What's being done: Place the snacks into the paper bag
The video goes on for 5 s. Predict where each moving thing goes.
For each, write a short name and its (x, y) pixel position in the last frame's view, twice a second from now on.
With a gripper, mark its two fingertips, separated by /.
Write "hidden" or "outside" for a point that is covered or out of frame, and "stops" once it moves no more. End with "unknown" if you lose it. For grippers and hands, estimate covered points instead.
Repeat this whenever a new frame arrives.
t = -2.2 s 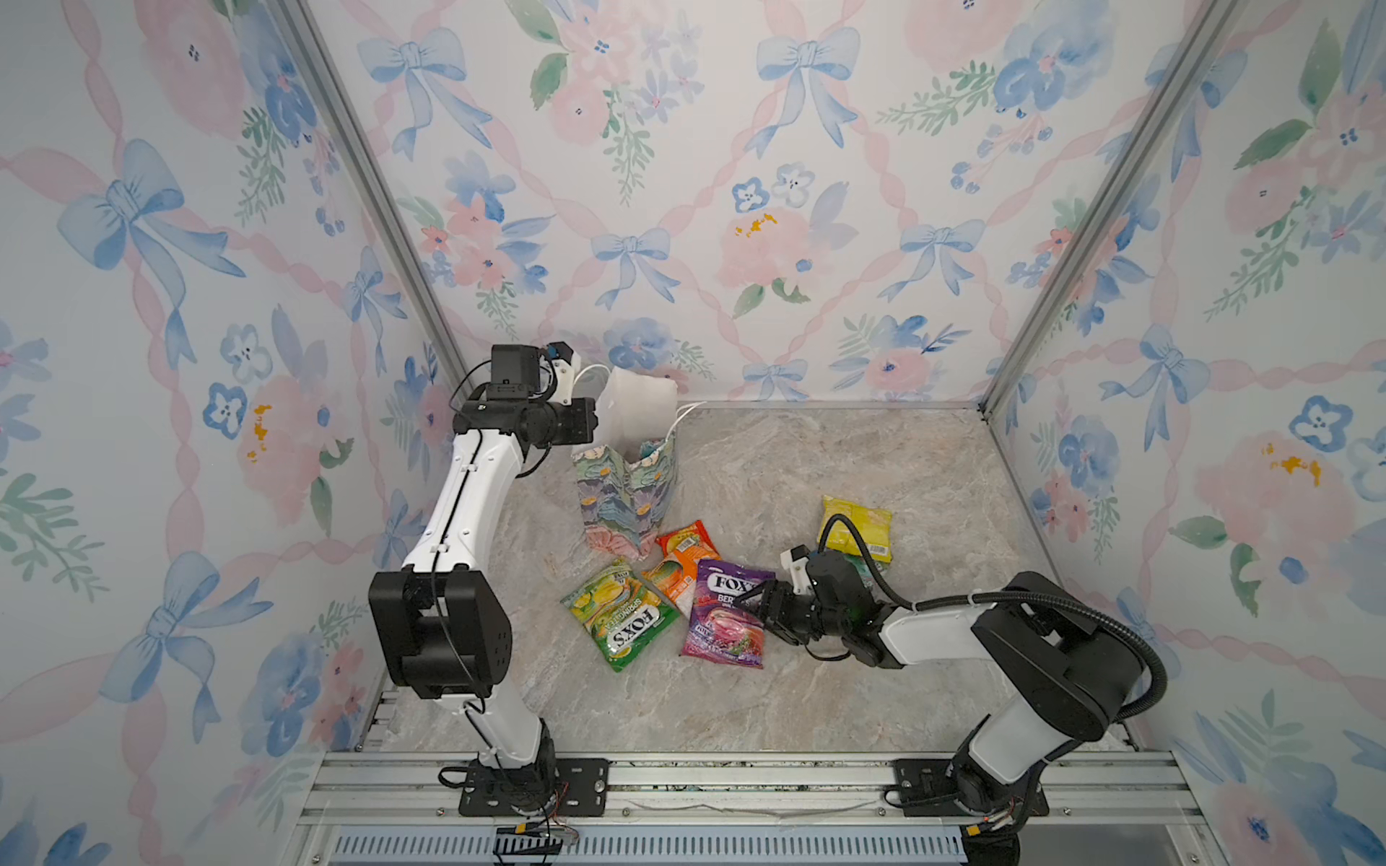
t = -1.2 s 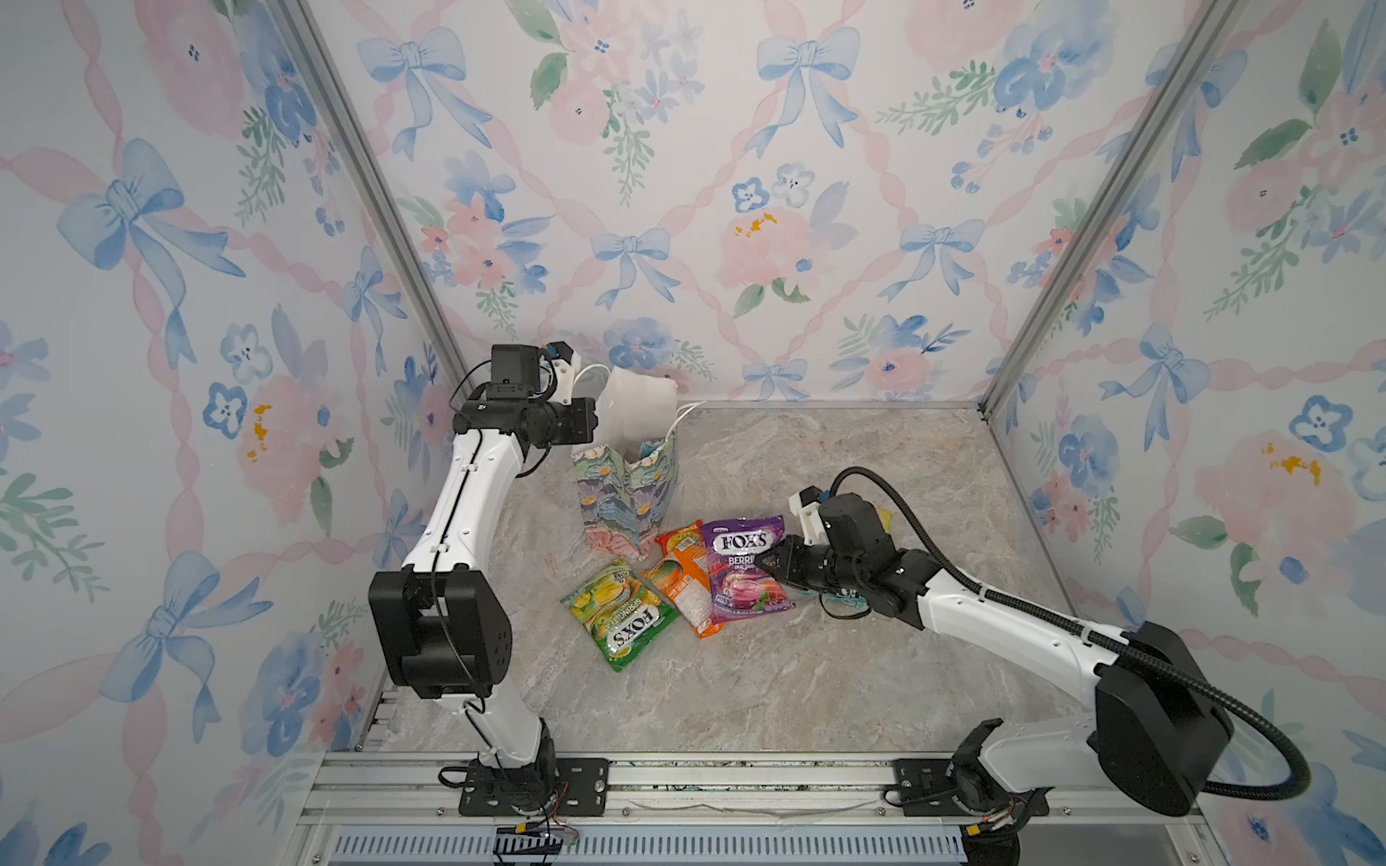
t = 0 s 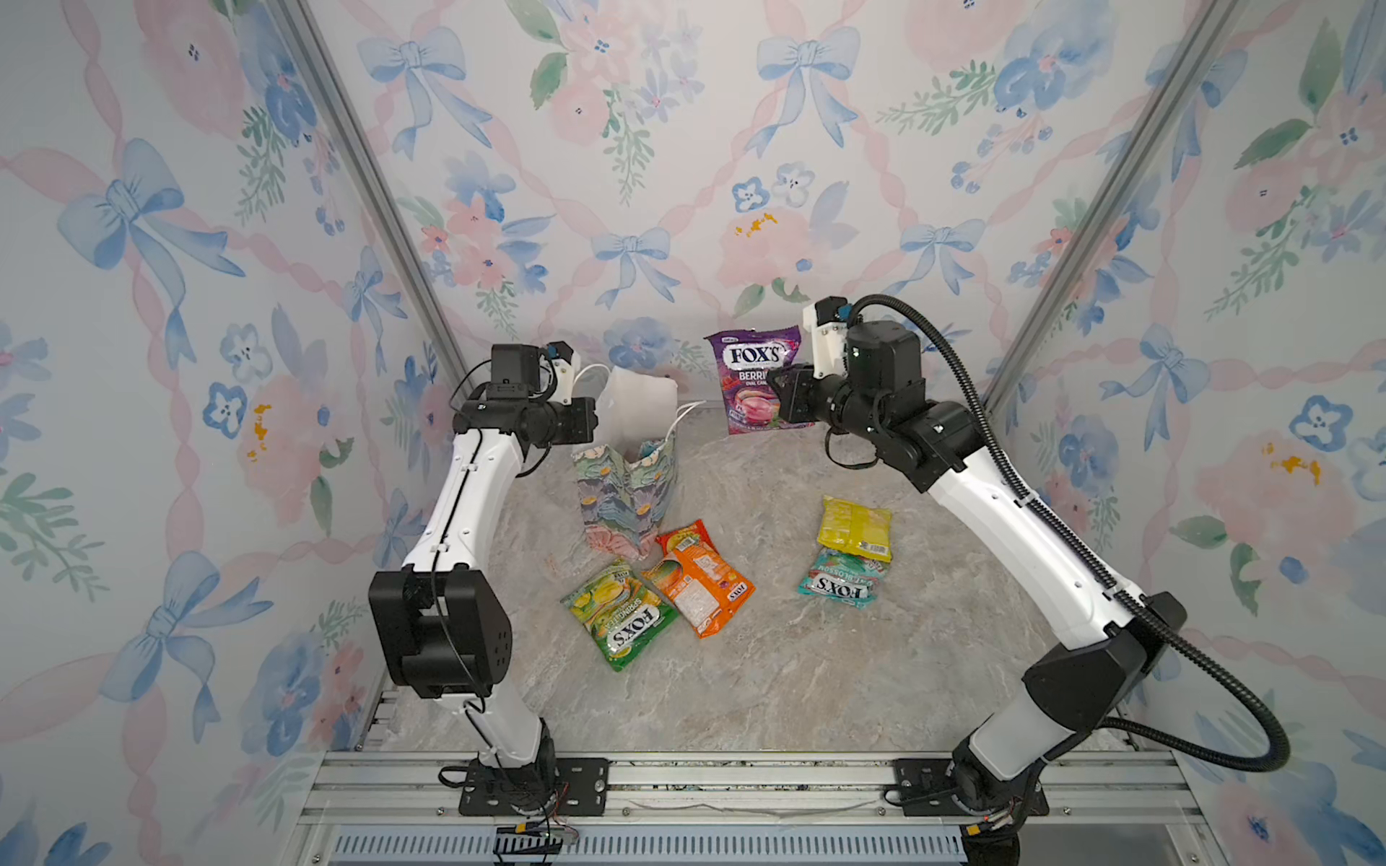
purple Fox's candy packet: (758, 379) (724, 336) (678, 337) (639, 362) (625, 370) (620, 387) (623, 402) (627, 424) (628, 448) stops
robot's right gripper: (770, 376)/(776, 376) (743, 322)/(748, 321) (689, 333)/(694, 333) (645, 360)/(650, 360) (634, 365)/(639, 366) (627, 381)/(631, 382) (632, 405)/(637, 406) (634, 404)/(642, 405) (623, 384)/(661, 391) (631, 372)/(663, 368) (620, 431)/(645, 417)

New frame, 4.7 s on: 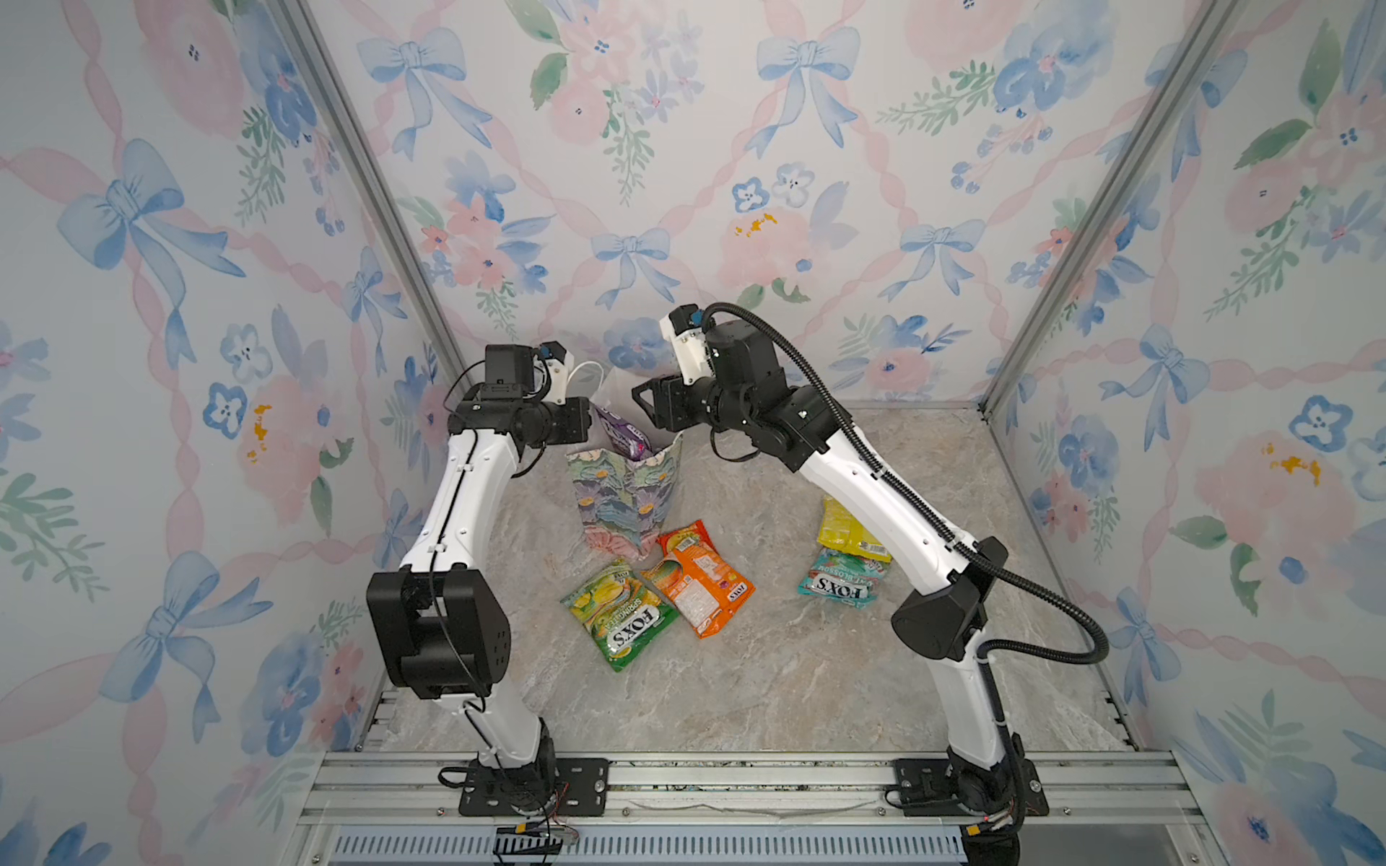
robot's right gripper: (632, 394)/(661, 385) (620, 443)/(643, 428) (625, 448)/(642, 437) (633, 430)/(640, 426) (646, 410)/(651, 409) (618, 403)/(659, 387) (647, 393)/(697, 370) (739, 497)/(783, 486) (734, 555)/(769, 552) (717, 569)/(749, 566) (703, 575)/(733, 571)

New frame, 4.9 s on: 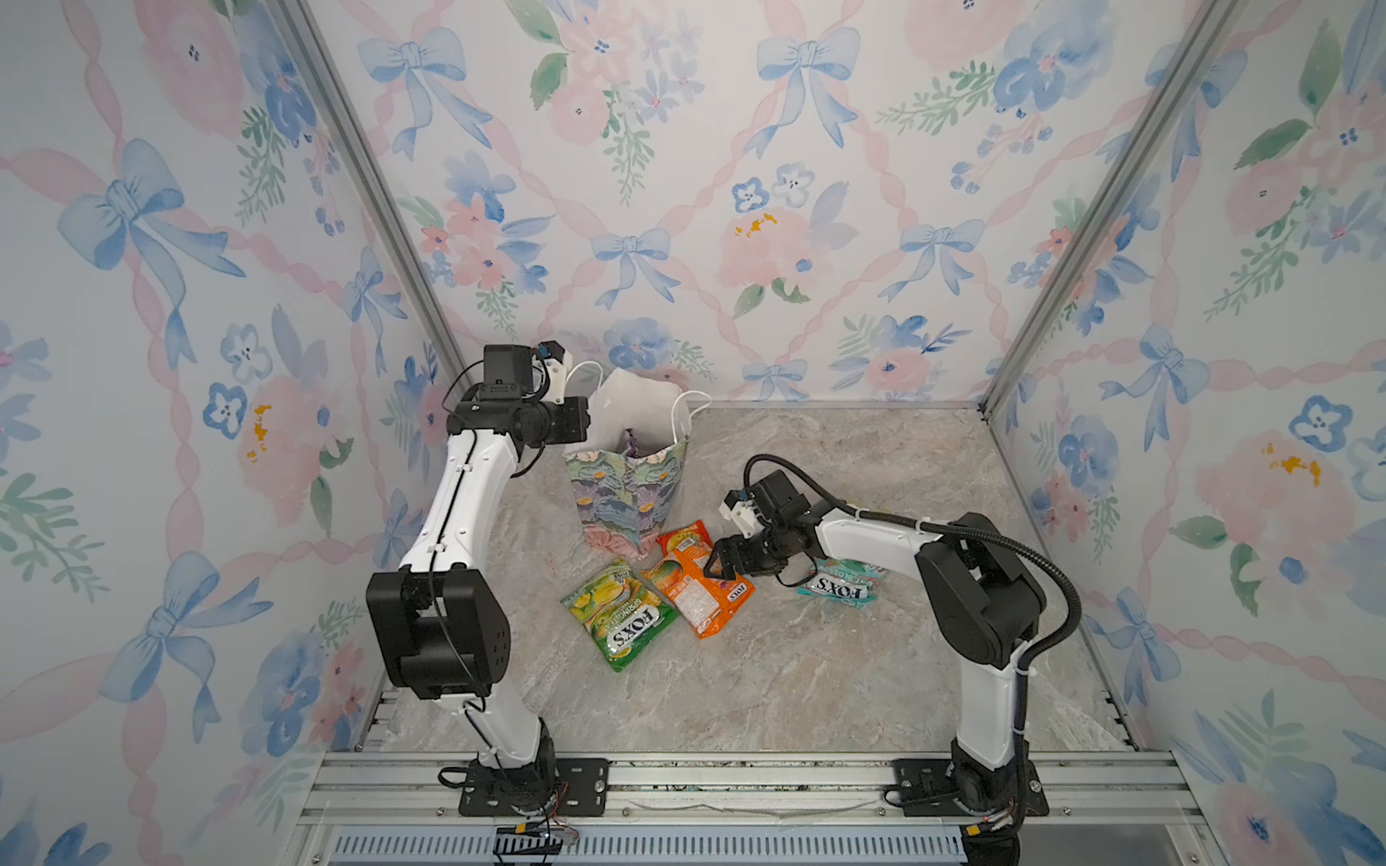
orange snack packet: (700, 587) (698, 590) (695, 593) (695, 593) (695, 593) (698, 587) (702, 580) (734, 528) (755, 458) (757, 383) (721, 331)
robot's right gripper: (704, 575)/(735, 571) (707, 575)/(724, 574) (725, 568)/(728, 568) (715, 560)/(737, 560) (705, 580)/(729, 578) (700, 581)/(704, 582) (713, 564)/(715, 565) (741, 513)/(743, 514) (771, 454)/(772, 455) (776, 365)/(777, 365) (734, 319)/(736, 320)

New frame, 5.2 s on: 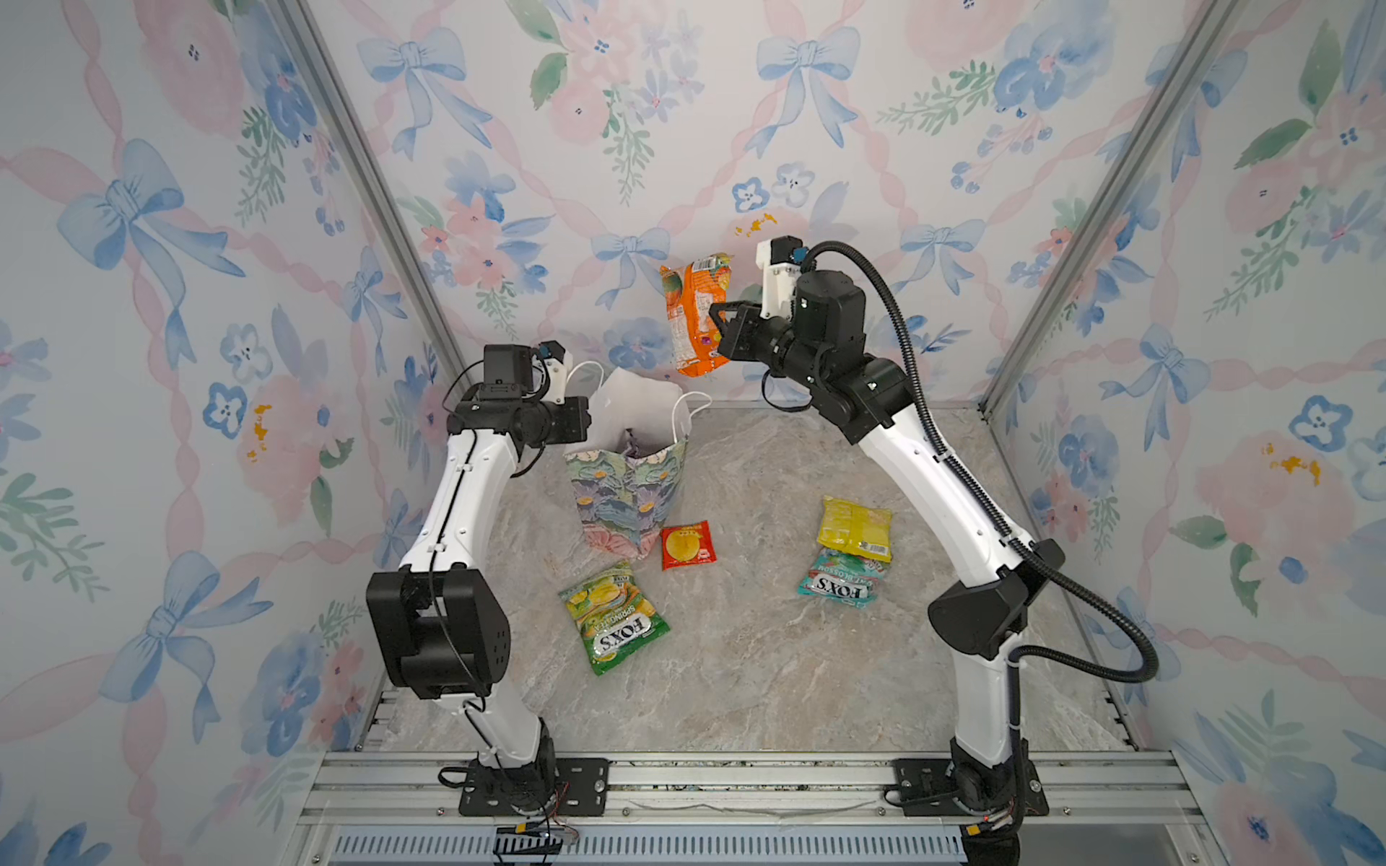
orange snack packet: (700, 316) (643, 353) (641, 381) (636, 407) (644, 407) (645, 408) (638, 417) (632, 435) (629, 457) stops
robot's right gripper: (711, 309)/(712, 309) (655, 344)/(657, 344) (646, 367)/(648, 367) (638, 400)/(639, 400) (648, 401)/(650, 401) (652, 403)/(653, 404) (642, 408)/(643, 408) (625, 412)/(650, 416) (617, 399)/(663, 402) (658, 385)/(701, 384) (811, 510)/(859, 520)

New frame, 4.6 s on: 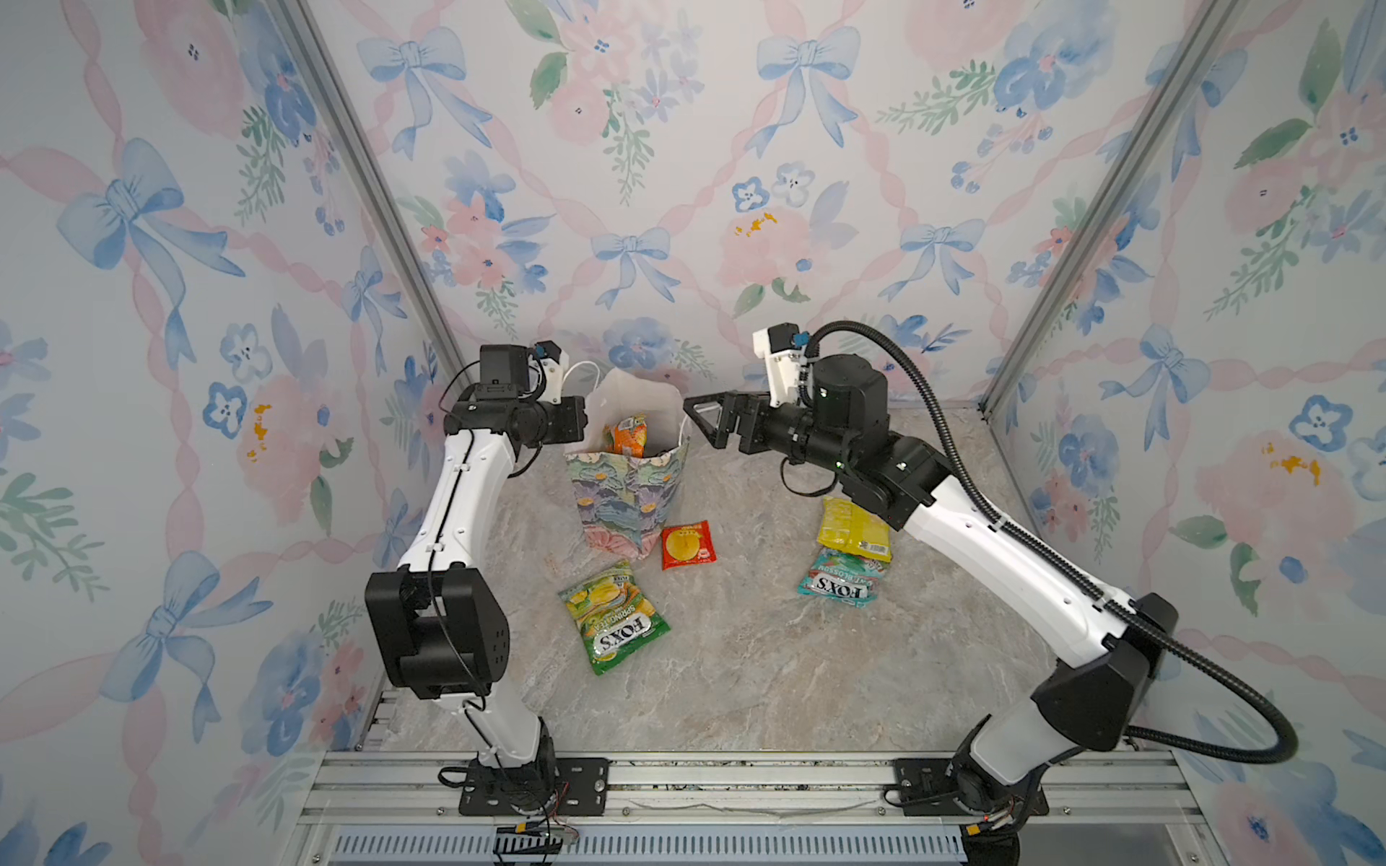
teal Fox's candy packet: (842, 572) (842, 572) (842, 572) (841, 570) (838, 573) (821, 551) (795, 510) (767, 440) (745, 383) (735, 339) (703, 326)
robot's right gripper: (688, 403)/(730, 401) (827, 535)/(876, 549) (858, 581)/(898, 602) (858, 576)/(879, 588) (863, 577)/(864, 578) (844, 575)/(846, 576) (817, 520)/(818, 520) (781, 437)/(782, 438) (765, 379)/(766, 379) (752, 334)/(754, 335) (737, 307)/(738, 308)

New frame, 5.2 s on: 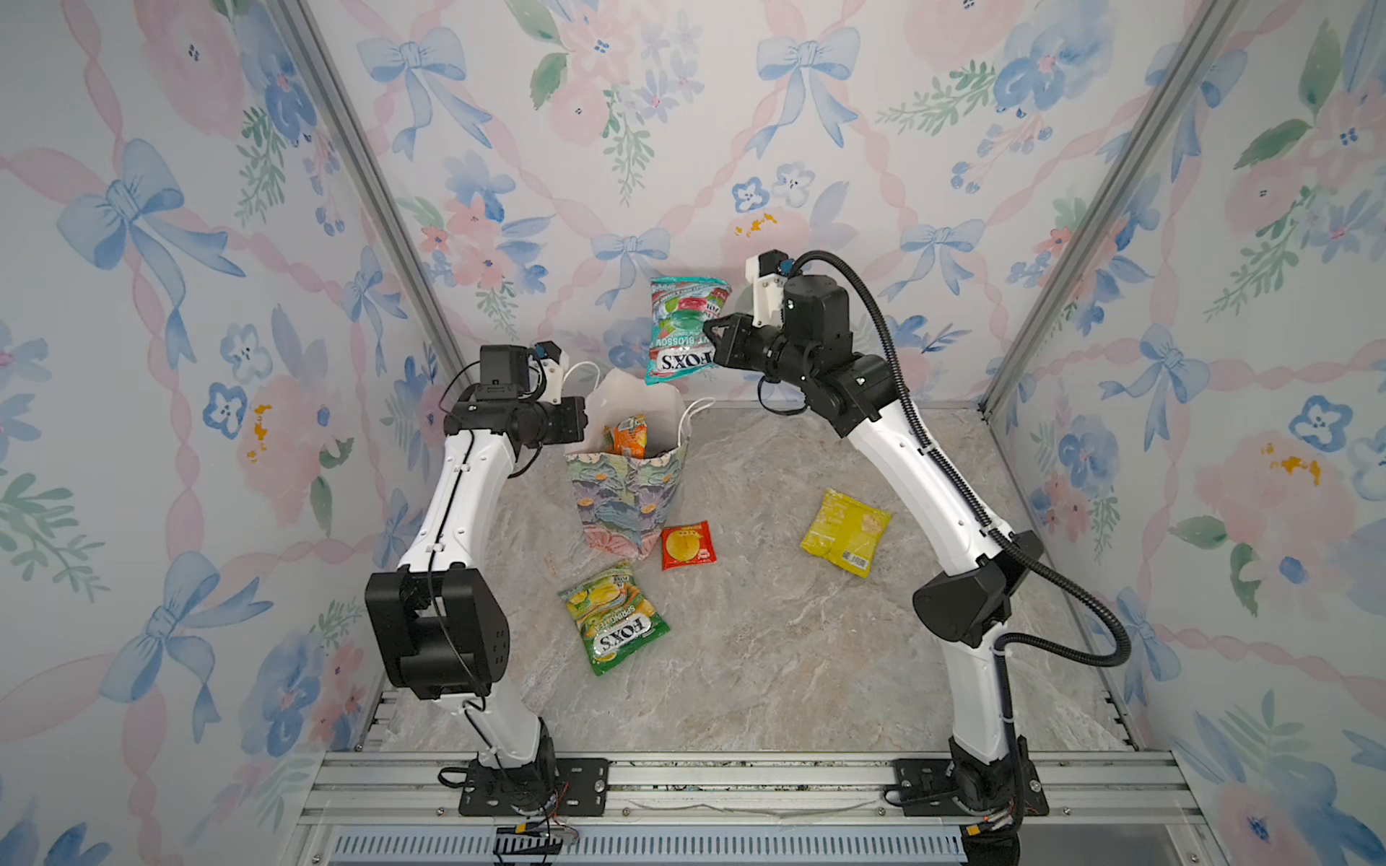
teal Fox's candy packet: (684, 329) (664, 368) (643, 408) (642, 423) (633, 436) (622, 446) stops
robot's right gripper: (704, 326)/(706, 327) (660, 367)/(661, 367) (654, 409)/(655, 409) (649, 412)/(658, 414) (636, 389)/(677, 386) (633, 385)/(660, 377) (638, 455)/(664, 444) (656, 541)/(683, 529) (631, 598)/(658, 586) (618, 606)/(646, 594) (635, 606)/(638, 605)

